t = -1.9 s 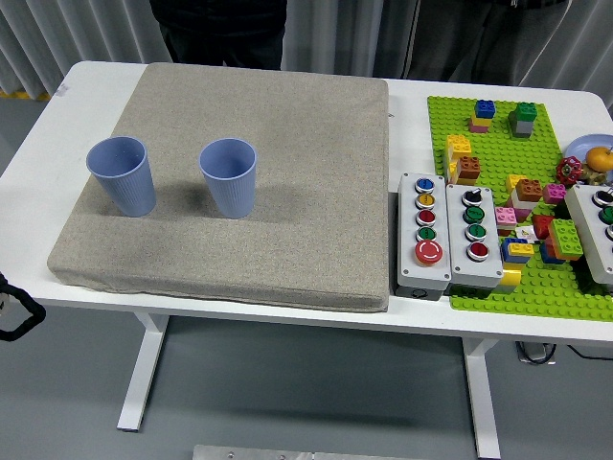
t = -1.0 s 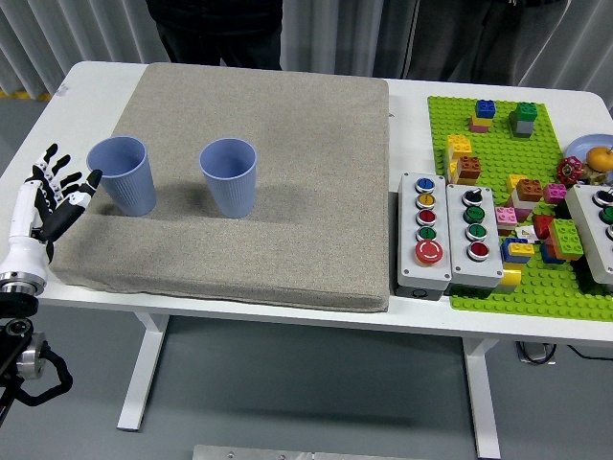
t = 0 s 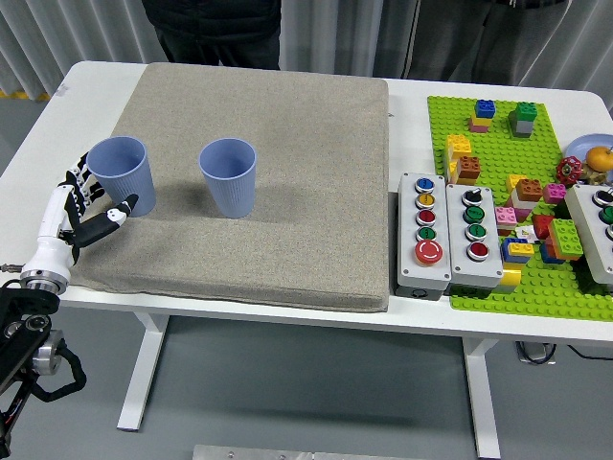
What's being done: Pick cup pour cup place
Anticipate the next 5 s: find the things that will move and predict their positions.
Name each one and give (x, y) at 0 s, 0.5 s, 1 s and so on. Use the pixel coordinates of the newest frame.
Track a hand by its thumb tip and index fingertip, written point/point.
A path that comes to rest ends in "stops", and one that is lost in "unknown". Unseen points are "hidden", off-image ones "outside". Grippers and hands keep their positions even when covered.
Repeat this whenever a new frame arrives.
blue ribbed cup: (123, 176) (123, 176) (123, 176) (124, 176) (126, 175) (129, 179) (123, 172) (129, 126) (155, 114) (171, 113) (176, 120)
white and black robot hand: (135, 196)/(92, 152) (140, 192)/(100, 153) (146, 185)/(108, 150) (151, 181)/(115, 146) (154, 179)/(120, 145) (159, 182)/(125, 148) (151, 170)/(115, 140) (163, 136)/(130, 94) (186, 137)/(158, 83) (200, 144)/(179, 80) (201, 154)/(190, 88)

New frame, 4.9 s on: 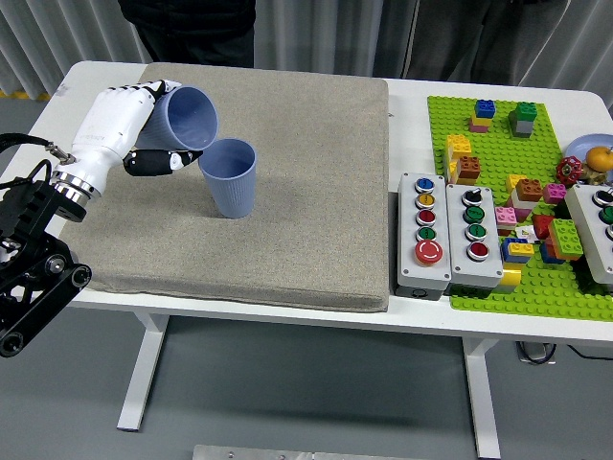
blue ribbed cup: (175, 120) (179, 123) (183, 127) (186, 129) (185, 126) (184, 126) (182, 123) (184, 120) (185, 118) stops
white and black robot hand: (201, 153)/(189, 87) (202, 156)/(194, 91) (203, 161)/(200, 96) (204, 162)/(204, 98) (202, 158)/(203, 93) (201, 157)/(203, 94) (199, 154)/(202, 91) (200, 152)/(203, 89) (200, 149)/(205, 86) (200, 147)/(208, 84) (201, 147)/(209, 82)

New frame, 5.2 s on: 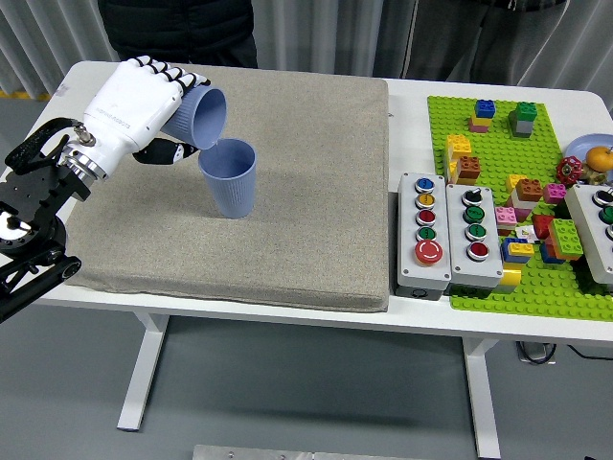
blue ribbed cup: (188, 115) (160, 82) (130, 68) (102, 83) (109, 99) (117, 132) (132, 163) (134, 177) (129, 187) stops
white and black robot hand: (201, 147)/(209, 82) (189, 114)/(170, 45) (166, 86)/(127, 31) (136, 80)/(88, 50) (143, 92)/(99, 65) (147, 121)/(105, 100) (161, 152)/(122, 129) (164, 166)/(126, 142) (159, 177)/(121, 153) (158, 182)/(120, 158) (162, 183)/(124, 156)

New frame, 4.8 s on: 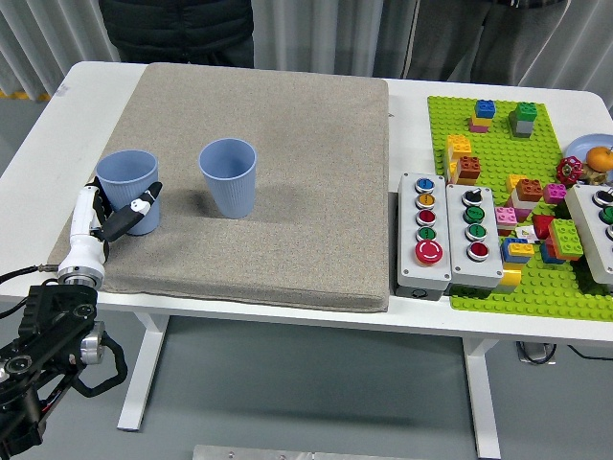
white and black robot hand: (160, 184)/(123, 159) (165, 181)/(125, 152) (167, 183)/(127, 156) (166, 188)/(125, 158) (167, 192)/(124, 158) (171, 191)/(129, 155) (167, 194)/(124, 158) (162, 196)/(119, 161) (161, 202)/(116, 162) (161, 210)/(111, 163) (149, 209)/(98, 160)

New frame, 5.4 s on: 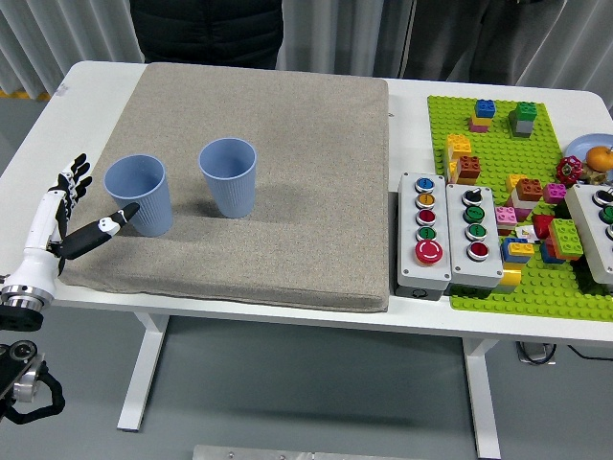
blue ribbed cup: (139, 195) (139, 195) (139, 195) (139, 195) (139, 195) (139, 195) (139, 195) (139, 194) (165, 191) (238, 187) (239, 190)
blue ribbed cup: (229, 177) (229, 177) (229, 177) (229, 177) (229, 177) (229, 177) (227, 171) (204, 145) (139, 144) (142, 177) (142, 179)
white and black robot hand: (137, 206)/(84, 155) (59, 143)/(31, 109) (4, 91)/(5, 61) (0, 80)/(6, 43) (0, 79)/(3, 39) (0, 74)/(7, 31) (0, 74)/(16, 31) (0, 77)/(21, 34) (0, 77)/(23, 34) (0, 76)/(23, 33) (0, 73)/(19, 30)
human hand on the left: outside outside outside outside outside outside (248, 143)/(202, 182) (231, 146)/(191, 169) (170, 149)/(125, 168) (175, 166)/(124, 182) (178, 101)/(144, 108)
human hand on the right: outside outside outside outside outside outside (305, 91)/(314, 84) (246, 172)/(248, 197) (172, 170)/(176, 217) (234, 163)/(256, 212) (230, 125)/(246, 154)

